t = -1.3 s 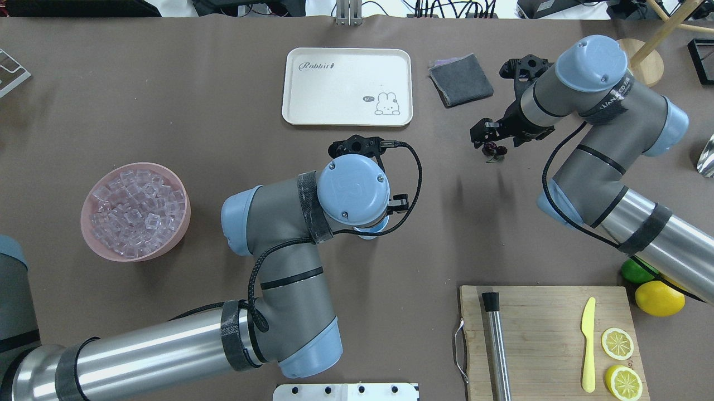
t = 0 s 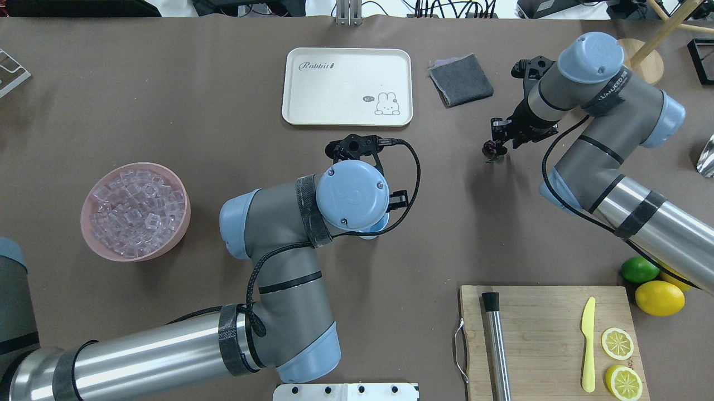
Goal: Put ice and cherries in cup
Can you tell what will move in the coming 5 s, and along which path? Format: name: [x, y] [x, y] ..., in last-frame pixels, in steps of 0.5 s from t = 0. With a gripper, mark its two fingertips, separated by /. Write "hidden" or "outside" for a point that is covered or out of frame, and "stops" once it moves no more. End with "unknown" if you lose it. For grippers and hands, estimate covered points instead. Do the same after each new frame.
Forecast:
dark cherries: [494, 151] [494, 151] [494, 151] [496, 146] [484, 138] [430, 157] [375, 184] [362, 208] [364, 213] [368, 217] [371, 217]
robot's left gripper: [347, 211]/[390, 205] [348, 210]/[391, 204] [348, 210]/[392, 204] [348, 210]/[392, 204] [341, 209]/[385, 203] [294, 215]/[340, 210] [252, 191]/[298, 187] [236, 178]/[283, 173] [235, 180]/[284, 175] stops
robot's right gripper: [498, 144]/[514, 145] [499, 150]/[512, 150] [500, 152]/[512, 153] [504, 146]/[512, 146] [492, 132]/[499, 133] [453, 142]/[459, 143] [381, 180]/[388, 182] [362, 215]/[369, 216] [367, 214]/[374, 215] [369, 220]/[381, 222] [355, 213]/[398, 219]

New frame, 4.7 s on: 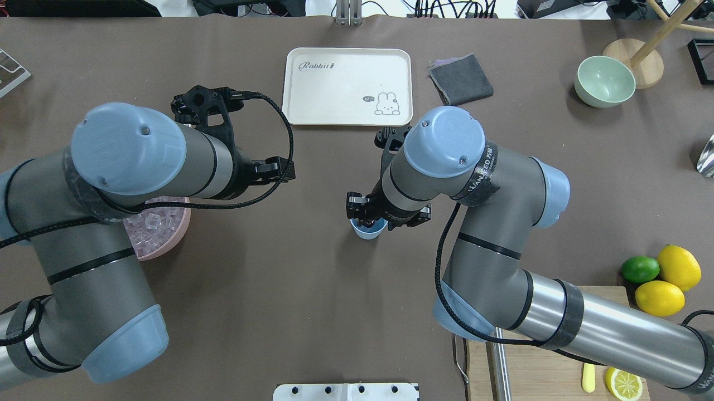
robot's left gripper: [236, 183]/[284, 177] [234, 183]/[283, 176] [188, 157]/[240, 158] [54, 111]/[105, 126] outside outside outside outside outside outside outside
robot's right gripper: [363, 221]/[385, 224] [359, 204]/[404, 212] [451, 154]/[495, 155] [599, 134]/[640, 123] outside outside outside outside stops

